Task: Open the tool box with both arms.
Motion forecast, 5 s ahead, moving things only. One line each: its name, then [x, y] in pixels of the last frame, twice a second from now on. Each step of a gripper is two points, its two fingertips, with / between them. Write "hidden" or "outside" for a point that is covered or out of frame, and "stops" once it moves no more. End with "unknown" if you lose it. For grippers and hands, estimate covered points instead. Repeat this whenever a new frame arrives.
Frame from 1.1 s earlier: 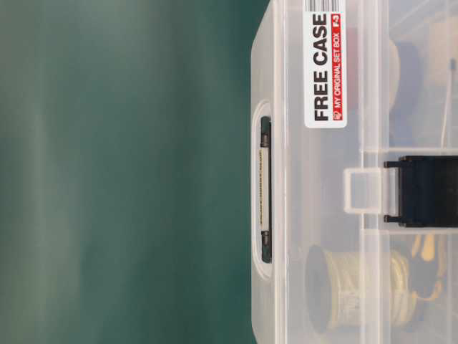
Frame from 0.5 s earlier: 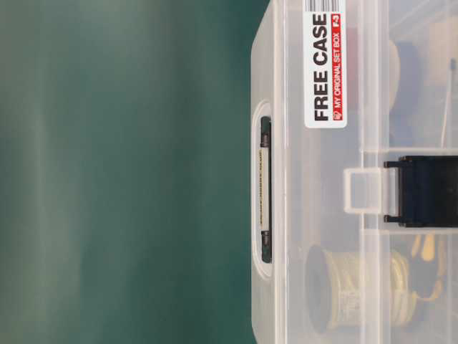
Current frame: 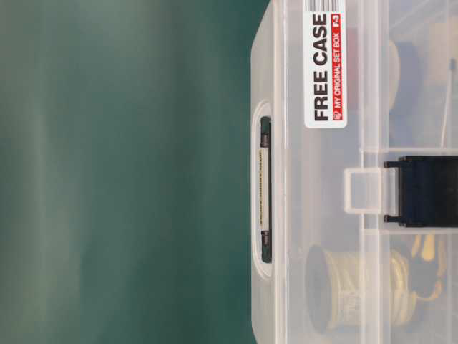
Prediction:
translucent plastic toolbox lid: [313, 179] [313, 179] [312, 179] [304, 178] [258, 177] [238, 178] [230, 180] [223, 182] [228, 182] [237, 183] [249, 183]
left gripper: outside outside [273, 9]/[149, 0] [265, 10]/[136, 0] outside outside outside [203, 29]/[61, 0] [211, 37]/[72, 7] [214, 37]/[79, 7] [211, 27]/[84, 0]
right gripper: outside outside outside outside outside outside outside [226, 336]/[93, 343] [229, 327]/[100, 343] [228, 325]/[104, 343] [220, 331]/[105, 343]

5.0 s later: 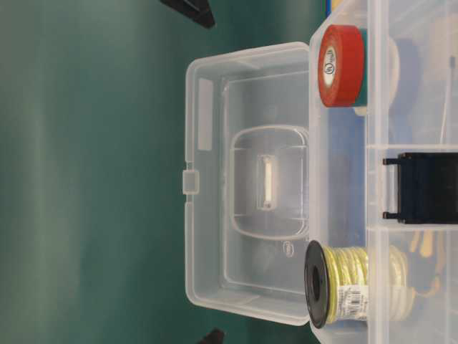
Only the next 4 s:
left gripper: [212, 27]/[82, 0] [208, 19]/[100, 0] [223, 24]/[170, 0] outside outside outside outside outside outside
right gripper: [220, 330]/[104, 343] [221, 339]/[114, 343] outside outside outside outside outside outside outside

